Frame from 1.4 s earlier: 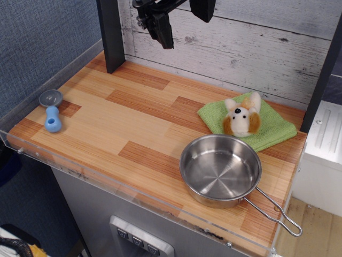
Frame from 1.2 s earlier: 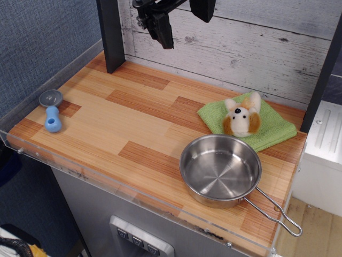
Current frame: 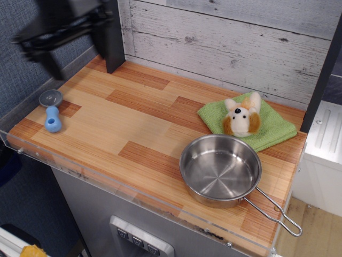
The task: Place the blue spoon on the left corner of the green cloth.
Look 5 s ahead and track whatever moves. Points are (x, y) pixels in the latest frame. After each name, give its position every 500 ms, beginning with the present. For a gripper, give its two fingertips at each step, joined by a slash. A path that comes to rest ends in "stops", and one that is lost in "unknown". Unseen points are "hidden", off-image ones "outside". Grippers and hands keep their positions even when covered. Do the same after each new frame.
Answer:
blue spoon with grey bowl: (52, 111) (52, 111) (52, 111) (51, 111) (49, 111) (53, 105) (60, 76) (96, 42) (163, 25) (191, 57) (212, 79)
black robot gripper: (59, 79)/(104, 58) (35, 93)/(78, 78) (18, 107)/(60, 97) (18, 122)/(59, 114) (34, 128)/(65, 124) (46, 123)/(67, 119) (54, 93)/(75, 88) (90, 59)/(111, 54) (156, 44)/(177, 39) (183, 75)/(205, 70) (204, 95)/(225, 92)

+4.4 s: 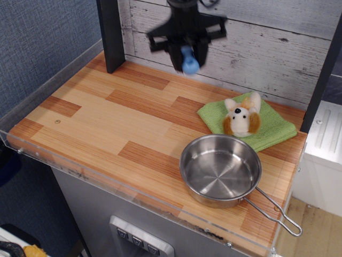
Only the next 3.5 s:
blue spoon with grey bowl: (187, 52) (208, 75) (218, 90) (213, 94) (211, 96) stops
black robot gripper: (179, 71)/(201, 66) (200, 91)/(221, 87) (209, 104)/(232, 101) (200, 107)/(229, 103) (191, 107)/(226, 102) (196, 77)/(235, 70) (188, 59)/(231, 48) (167, 63)/(211, 49)

